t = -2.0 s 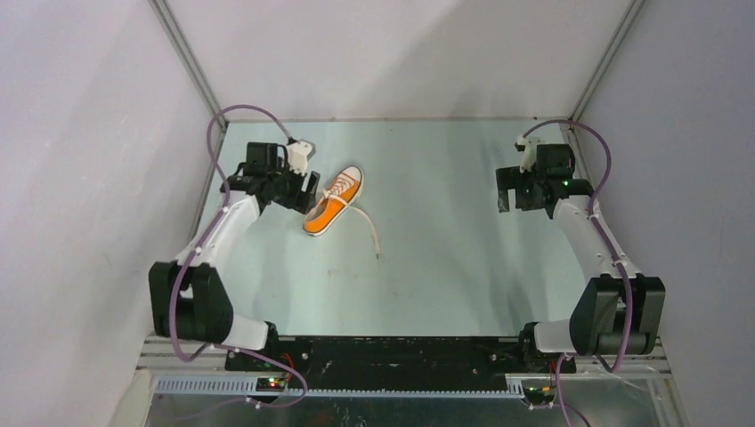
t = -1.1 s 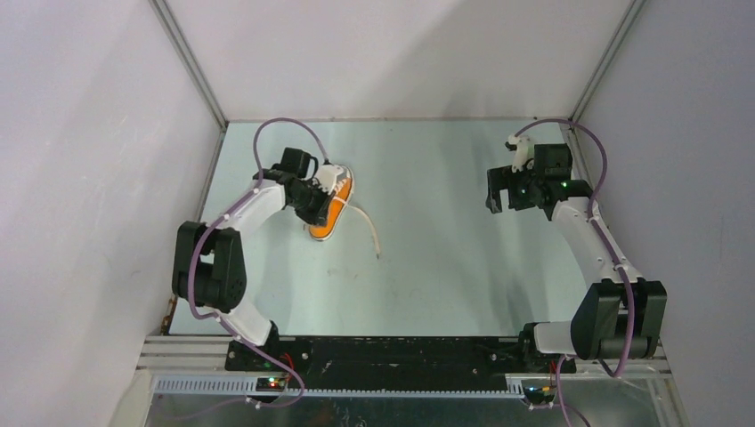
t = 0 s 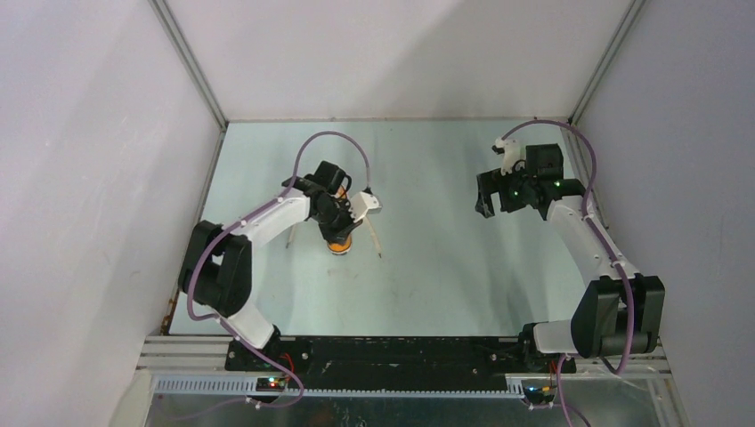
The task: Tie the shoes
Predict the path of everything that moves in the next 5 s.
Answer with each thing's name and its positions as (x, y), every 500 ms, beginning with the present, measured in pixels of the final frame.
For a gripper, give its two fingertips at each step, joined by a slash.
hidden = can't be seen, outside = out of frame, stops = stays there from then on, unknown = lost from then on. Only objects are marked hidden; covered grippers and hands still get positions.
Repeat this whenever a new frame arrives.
orange sneaker with white laces: (336, 215) (355, 235) stops
robot's left gripper: (345, 243)/(345, 243) (359, 267)/(359, 267) (349, 212)/(358, 224) (300, 219)/(315, 217) (287, 214)/(303, 210) (280, 217)/(294, 211) (280, 218)/(294, 212) (284, 248)/(297, 237) (289, 245)/(299, 230) (293, 229)/(298, 223) (323, 190)/(323, 190)
robot's right gripper: (476, 208)/(504, 198) (454, 223)/(477, 210) (443, 222)/(458, 209) (386, 236)/(401, 220) (370, 242)/(385, 232) (390, 235)/(401, 228) (389, 239)/(403, 230) (395, 233)/(395, 233) (430, 219)/(434, 214) (417, 212)/(424, 203) (419, 188)/(427, 179)

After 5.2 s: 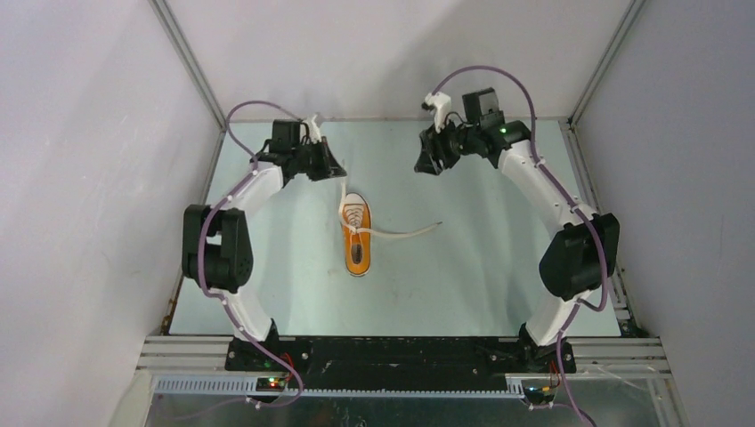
robot's left gripper: (345, 173)/(345, 173) (361, 187)/(361, 187) (364, 187)/(364, 187) (365, 182)/(365, 182) (365, 180)/(368, 183) (365, 177)/(371, 185) (370, 178)/(372, 181) (364, 189)/(364, 189) (356, 199)/(356, 199) stops
robot's right gripper: (414, 169)/(423, 160) (376, 167)/(383, 164) (363, 164)/(366, 161) (363, 169)/(367, 166) (363, 170)/(363, 170) (368, 161)/(368, 161) (373, 150)/(373, 150) (383, 155)/(390, 153) (439, 195)/(456, 196) (432, 227)/(447, 232) (431, 226)/(438, 229)

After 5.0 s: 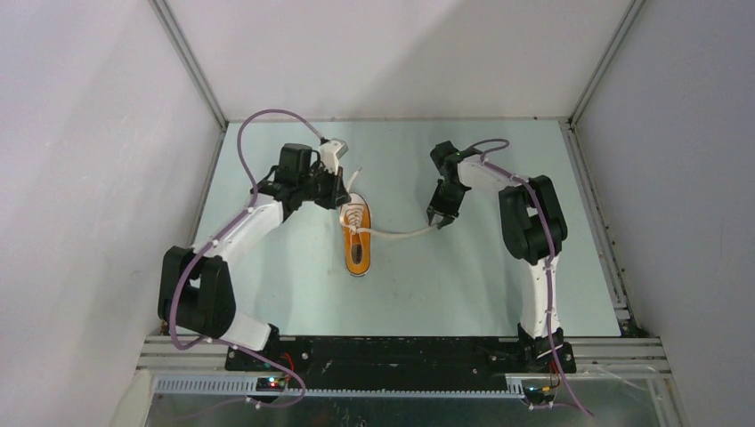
robot's left gripper: (351, 199)/(351, 199) (354, 213)/(354, 213) (357, 208)/(357, 208) (364, 210)/(364, 210) (361, 200)/(361, 200) (365, 197)/(366, 199) (366, 186)/(369, 190) (368, 189)/(372, 192) (355, 194)/(362, 199) (361, 189)/(368, 194) (367, 194)/(373, 197)
robot's right gripper: (431, 225)/(438, 228) (432, 215)/(432, 215) (395, 163)/(395, 163) (367, 168)/(367, 168) (364, 173)/(364, 173) stops

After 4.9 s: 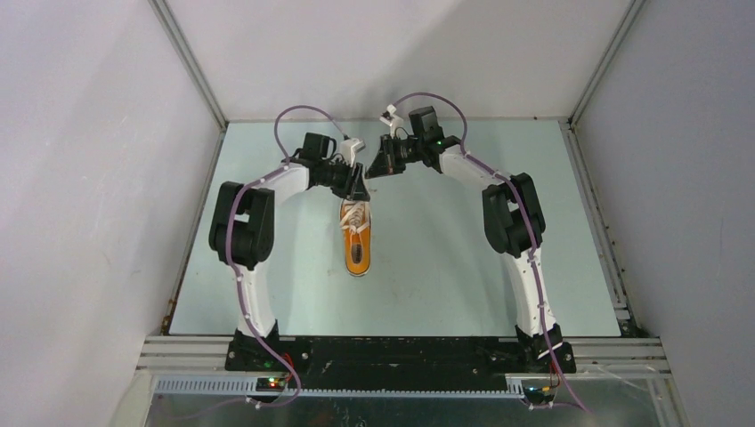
robot's left gripper: (363, 195)/(370, 198) (372, 200)/(373, 200) (370, 198)/(370, 198) (367, 199)/(367, 199) (364, 203)/(364, 203) (365, 202)/(365, 202) (364, 199)/(364, 199) (364, 199)/(364, 199) (356, 204)/(356, 204) (355, 211)/(355, 211) (355, 211)/(355, 211)
robot's right gripper: (366, 176)/(366, 176) (370, 174)/(370, 174) (369, 175)/(372, 175) (397, 188)/(398, 183) (377, 206)/(376, 197) (370, 207)/(369, 199) (370, 208)/(370, 208) (372, 204)/(372, 204) (368, 206)/(368, 206) (349, 212)/(349, 212) (352, 207)/(352, 207)

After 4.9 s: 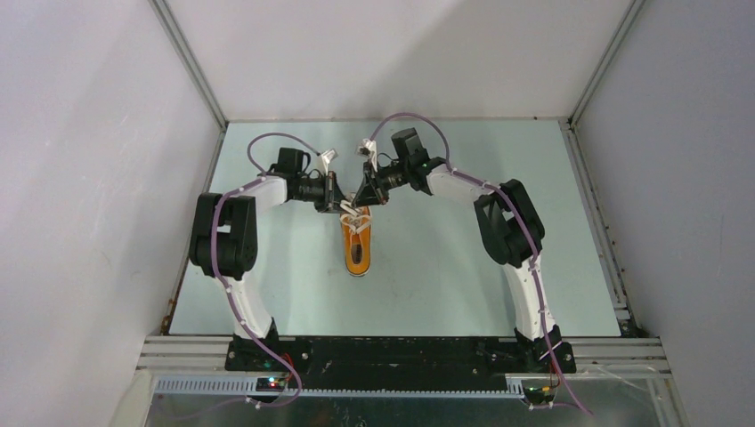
robot's left gripper: (355, 211)/(355, 211) (354, 211)/(354, 211) (354, 211)/(354, 211) (354, 211)/(354, 211) (353, 211)/(353, 211) (352, 209)/(352, 209) (348, 207)/(348, 207) (325, 204)/(325, 204) (293, 229)/(293, 229) (327, 224)/(327, 224) (347, 226)/(347, 226)
robot's right gripper: (352, 206)/(352, 206) (359, 227)/(359, 227) (369, 227)/(369, 226) (379, 235)/(381, 231) (371, 239)/(376, 232) (367, 236)/(369, 234) (390, 232)/(390, 232) (430, 232)/(430, 232) (478, 230)/(478, 230) (437, 231)/(440, 224) (377, 245)/(381, 233)

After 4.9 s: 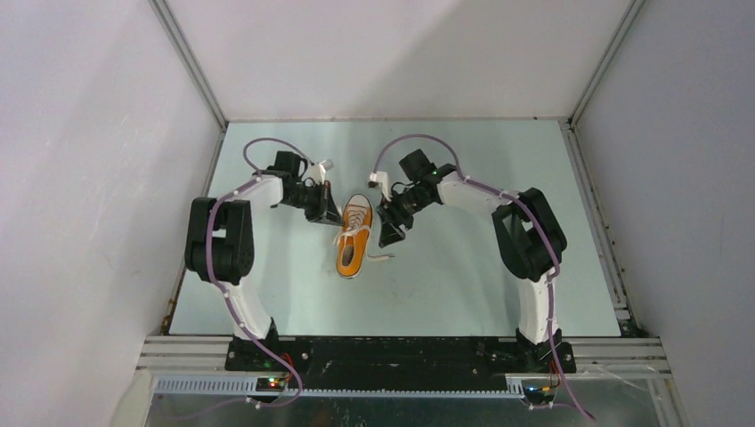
orange sneaker with white laces: (354, 236) (367, 239) (367, 239) (365, 238) (362, 237) (360, 237) (360, 237) (361, 237) (368, 235) (375, 233) (375, 233)
robot's left gripper: (345, 224)/(345, 224) (363, 231)/(363, 231) (345, 211)/(345, 211) (313, 195)/(313, 195) (295, 227)/(295, 227) (292, 226)/(292, 226) (297, 226)/(297, 226) (347, 250)/(347, 250) (362, 234)/(362, 234) (332, 231)/(332, 231) (335, 230)/(335, 230)
robot's right gripper: (380, 244)/(384, 232) (383, 238)/(387, 228) (382, 235)/(383, 234) (393, 231)/(393, 231) (396, 233)/(396, 233) (400, 236)/(400, 236) (403, 241)/(403, 241) (407, 241)/(412, 236) (417, 220)/(421, 214) (390, 222)/(389, 216) (397, 252)/(396, 249)

